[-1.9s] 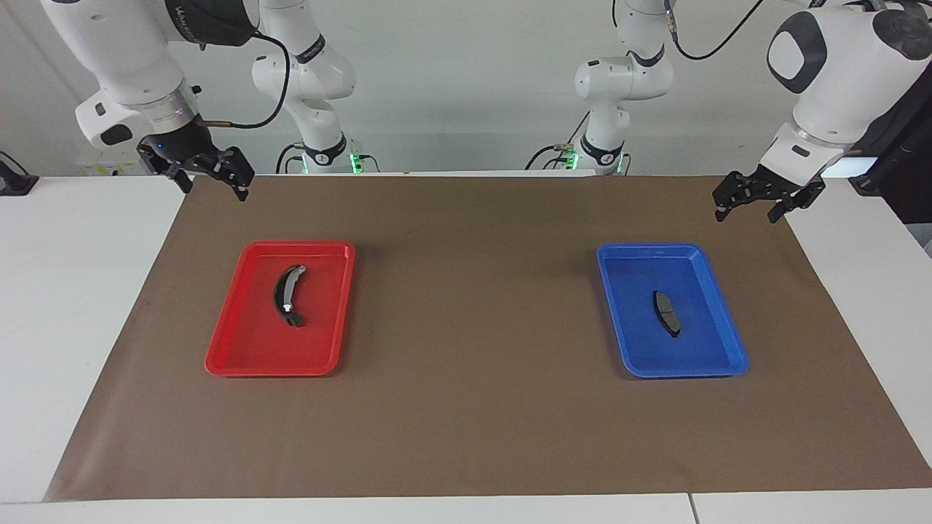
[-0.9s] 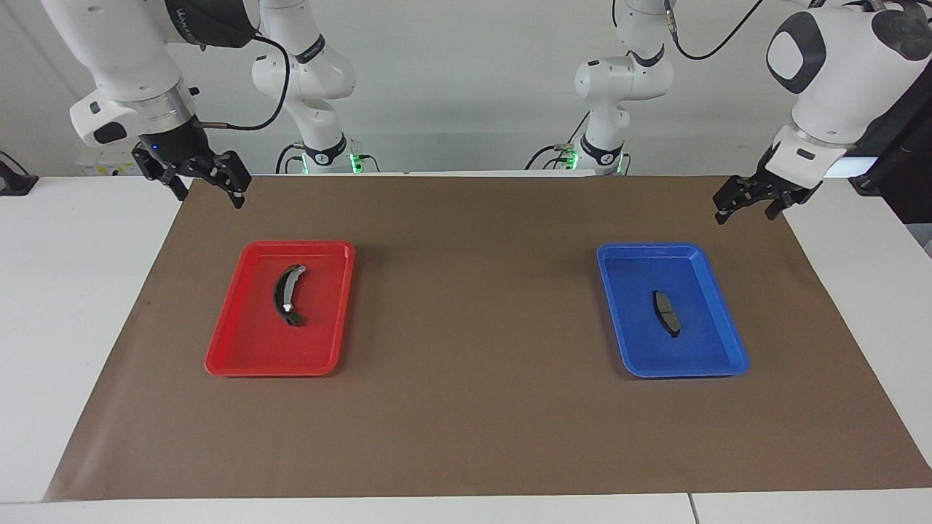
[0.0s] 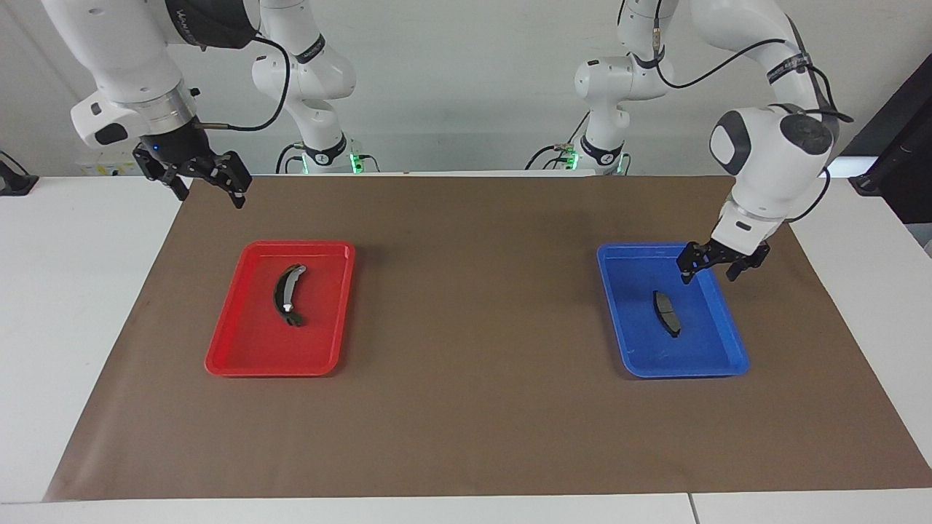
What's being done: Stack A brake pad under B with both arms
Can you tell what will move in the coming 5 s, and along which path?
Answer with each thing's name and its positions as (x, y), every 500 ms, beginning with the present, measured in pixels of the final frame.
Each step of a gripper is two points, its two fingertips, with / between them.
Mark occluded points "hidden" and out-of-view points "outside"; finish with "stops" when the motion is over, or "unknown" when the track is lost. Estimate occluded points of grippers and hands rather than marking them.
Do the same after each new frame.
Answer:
flat dark brake pad: (667, 313) (667, 313) (667, 313) (667, 311) (650, 300) (563, 289) (506, 293) (494, 298) stops
robot's left gripper: (688, 282)/(730, 279) (663, 309)/(701, 307) (657, 313)/(684, 311) (664, 312)/(680, 311) (644, 296)/(662, 296) (549, 286)/(566, 287) (492, 290)/(509, 291) (482, 296)/(504, 298) (507, 288)/(547, 288) (608, 274)/(652, 274) (684, 242)/(731, 242)
robot's right gripper: (184, 196)/(237, 204) (185, 196)/(237, 204) (185, 196)/(237, 204) (185, 197)/(238, 204) (186, 197)/(238, 204) (206, 223)/(255, 228) (246, 267)/(289, 267) (259, 284)/(299, 283) (264, 295)/(303, 294) (269, 295)/(305, 295) (267, 297)/(296, 296)

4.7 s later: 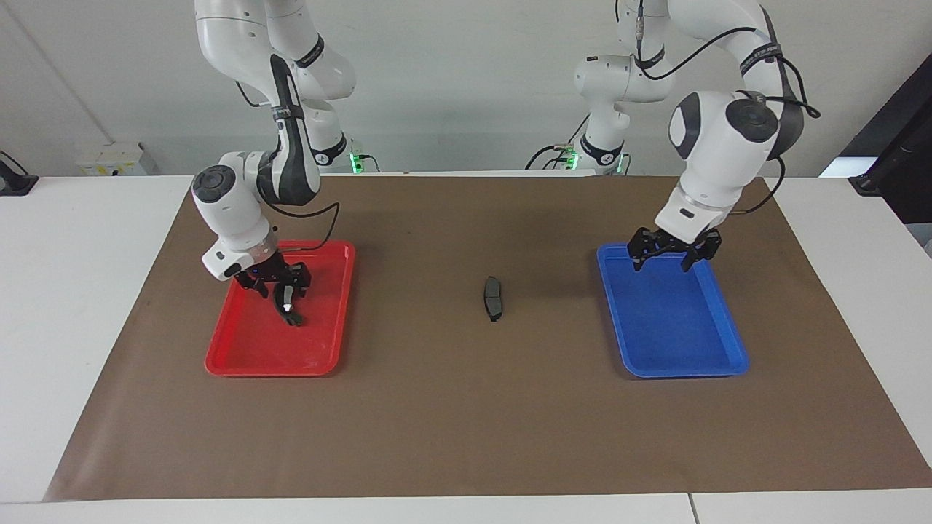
curved brake shoe: (290, 294) (290, 294) (290, 294) (296, 293) (335, 288) (415, 292) (473, 298) (488, 296) stops
robot's left gripper: (639, 267)/(683, 267) (696, 224)/(745, 225) (709, 204)/(758, 205) (710, 214)/(759, 214) stops
robot's right gripper: (267, 296)/(302, 295) (269, 297)/(295, 297) (273, 297)/(297, 296) (278, 295)/(296, 294) (304, 287)/(323, 286) (403, 287)/(423, 286) (460, 299)/(479, 299) (473, 297)/(490, 296) stops

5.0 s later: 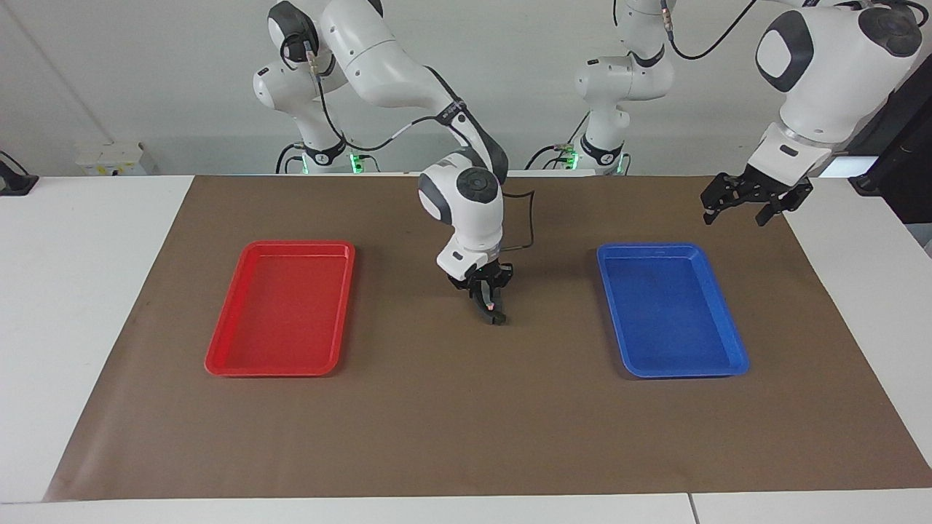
robot's right gripper: (472, 296)/(489, 296) (476, 296)/(494, 295) (476, 295)/(494, 294) (466, 294)/(504, 291) (399, 289)/(443, 291) (259, 257)/(311, 259) (206, 198)/(259, 204) (214, 186)/(266, 190) (206, 177)/(260, 180) stops

